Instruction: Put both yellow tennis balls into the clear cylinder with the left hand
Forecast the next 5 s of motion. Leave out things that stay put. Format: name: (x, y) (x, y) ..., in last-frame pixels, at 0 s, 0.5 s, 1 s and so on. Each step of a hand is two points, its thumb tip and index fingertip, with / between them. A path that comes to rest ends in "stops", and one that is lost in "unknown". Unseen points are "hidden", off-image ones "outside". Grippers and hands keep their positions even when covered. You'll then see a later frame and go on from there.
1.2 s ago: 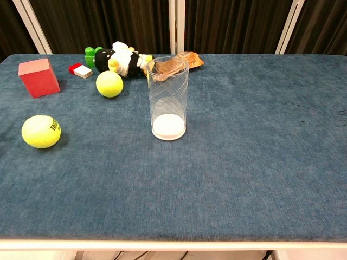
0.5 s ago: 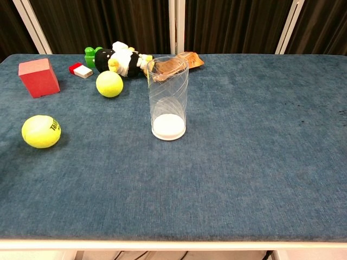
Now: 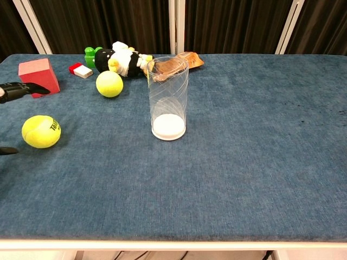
yellow tennis ball: (41, 132) (41, 132) (42, 118) (57, 55) (115, 31) (159, 39) (173, 48) (175, 80) (170, 117) stops
five-fingered robot hand: (18, 151)/(50, 92) (34, 150)/(59, 114) (41, 136)/(60, 105) (58, 77)/(74, 39) (116, 53)/(132, 13) (159, 60)/(176, 22) (171, 62)/(194, 15) (165, 57)/(187, 3) (123, 54)/(136, 12) (81, 76)/(95, 47) (86, 94)/(99, 70)

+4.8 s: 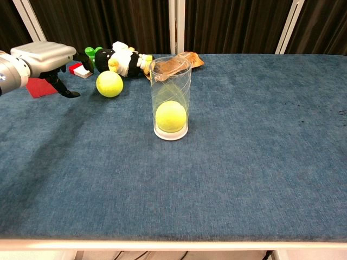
yellow tennis ball: (110, 84) (110, 84) (110, 84) (108, 86) (110, 79) (120, 45) (133, 23) (144, 33) (158, 42) (164, 49) (170, 87)
five-fingered robot hand: (80, 95)/(93, 71) (95, 93)/(107, 67) (105, 99)/(114, 67) (110, 98)/(114, 72) (112, 91)/(115, 65) (121, 62)/(126, 29) (134, 44)/(140, 2) (145, 54)/(151, 11) (157, 61)/(166, 15) (160, 63)/(177, 4) (146, 48)/(156, 2)

